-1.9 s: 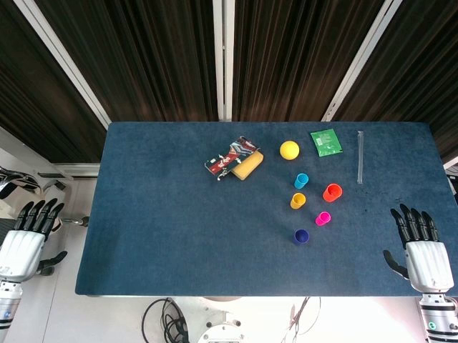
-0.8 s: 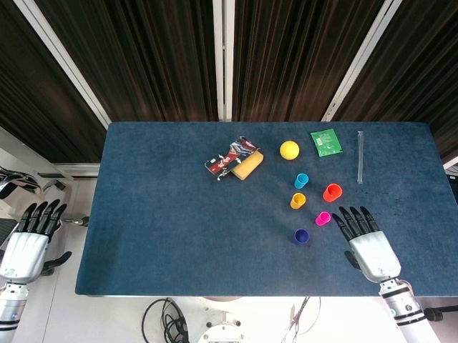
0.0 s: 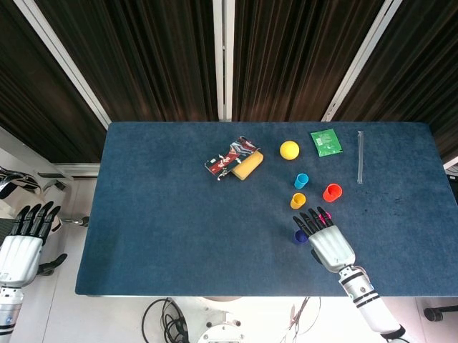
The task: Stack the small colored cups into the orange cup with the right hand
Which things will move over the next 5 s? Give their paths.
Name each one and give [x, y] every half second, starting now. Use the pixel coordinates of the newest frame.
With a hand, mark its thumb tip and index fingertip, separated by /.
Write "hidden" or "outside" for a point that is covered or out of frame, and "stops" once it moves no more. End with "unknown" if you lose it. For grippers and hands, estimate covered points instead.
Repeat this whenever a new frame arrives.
dark blue cup: [301, 237] [301, 237] [301, 237] [303, 233] [325, 210] [344, 191] [344, 187] [338, 188] [333, 191] stops
right robot hand: [313, 250]/[293, 217] [303, 247]/[288, 223] [301, 244]/[291, 227] [305, 240]/[296, 222] [326, 218]/[322, 199] [344, 199]/[342, 181] [344, 194]/[341, 178] [340, 195]/[336, 174] [329, 199]/[323, 164] [308, 212]/[294, 182] [301, 209]/[289, 186]

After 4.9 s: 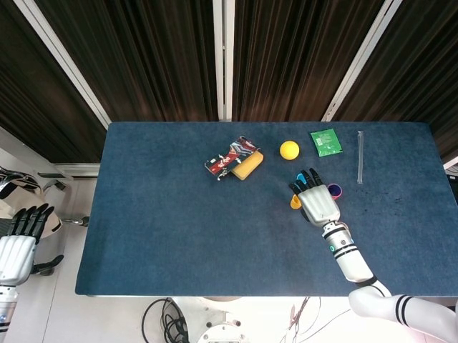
yellow cup: [298, 201] [298, 201] [298, 201] [302, 190] [335, 184] [337, 187] [333, 190] hidden hidden [333, 191] [333, 191]
right robot hand: [301, 209]/[289, 185] [301, 208]/[290, 189] [299, 207]/[291, 190] [304, 197]/[299, 180] [334, 191]/[334, 174] [339, 194]/[336, 177] [338, 194]/[333, 165] [320, 189]/[311, 158] [310, 188]/[302, 163] [306, 188]/[299, 167] [302, 188]/[296, 169]

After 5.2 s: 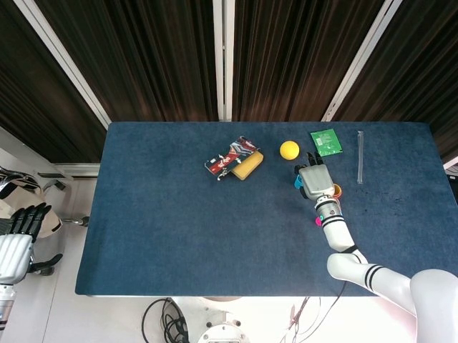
light blue cup: [301, 181] [303, 180] [318, 177] [340, 187] [335, 188] stops
pink cup: [323, 219] [323, 219] [323, 219] [323, 219] [323, 219] [323, 219] [323, 219] [323, 219] [323, 219] [323, 216] [335, 196]
right robot hand: [301, 188]/[296, 170] [303, 186]/[299, 170] [319, 184]/[316, 168] [341, 194]/[338, 177] [335, 200]/[330, 181] [330, 215]/[321, 189] [332, 226]/[321, 199] [327, 228]/[318, 205] [324, 226]/[317, 209] [323, 222]/[319, 206] [335, 203]/[332, 188]

